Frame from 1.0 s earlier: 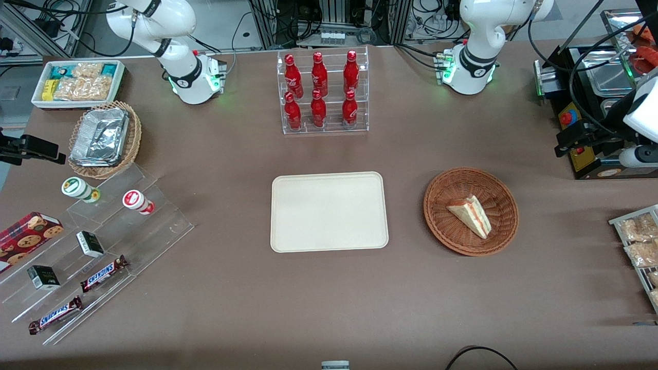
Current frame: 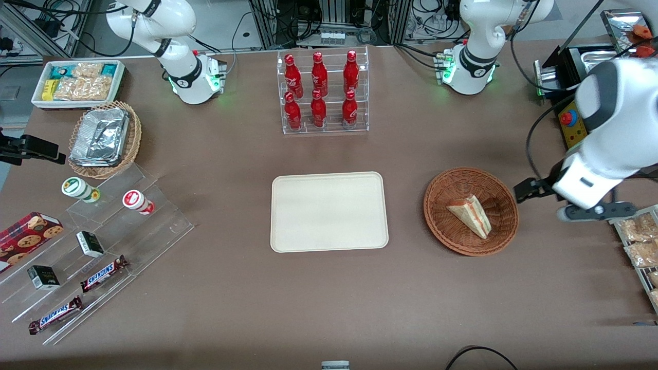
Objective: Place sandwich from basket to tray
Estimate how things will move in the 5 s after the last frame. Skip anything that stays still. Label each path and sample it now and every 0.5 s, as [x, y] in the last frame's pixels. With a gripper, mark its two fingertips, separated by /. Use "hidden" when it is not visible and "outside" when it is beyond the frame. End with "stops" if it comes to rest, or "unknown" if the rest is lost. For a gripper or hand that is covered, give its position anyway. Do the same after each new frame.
triangular sandwich: [471, 216] [471, 216] [471, 216] [472, 219] [473, 219] [456, 204] [382, 209] [349, 212] [330, 213] stops
gripper: [519, 199]/[556, 197] [479, 213]/[505, 200] [462, 210]/[483, 194] [457, 213]/[476, 199] [468, 209]/[475, 204] [452, 188]/[457, 186] [375, 185]/[380, 184] [333, 195]/[338, 195] [328, 197]/[333, 197] [323, 197]/[334, 198] [329, 191]/[361, 190]

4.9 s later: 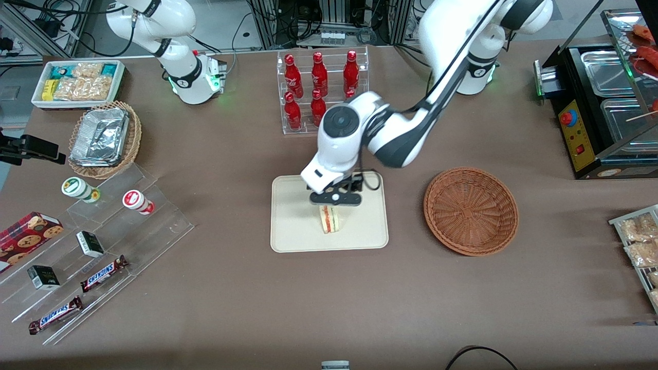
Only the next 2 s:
gripper: [320, 193]/[349, 194] [392, 191]/[428, 183] [466, 178]/[506, 169] [526, 158]/[569, 156] [548, 155]/[592, 154]

